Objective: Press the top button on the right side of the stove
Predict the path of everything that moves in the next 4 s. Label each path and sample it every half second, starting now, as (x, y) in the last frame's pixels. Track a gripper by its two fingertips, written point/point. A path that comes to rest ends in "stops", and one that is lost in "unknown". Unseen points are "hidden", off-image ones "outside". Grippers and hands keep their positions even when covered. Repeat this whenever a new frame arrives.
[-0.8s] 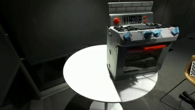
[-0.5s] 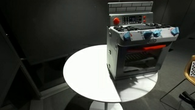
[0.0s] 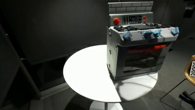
black robot gripper: outside (165, 5)/(183, 4) (157, 8)/(173, 6) (153, 12)/(168, 10) (151, 14)/(165, 12) (148, 16)/(161, 14) (145, 18)/(158, 16) (145, 18)/(158, 16) (149, 17)/(163, 14)

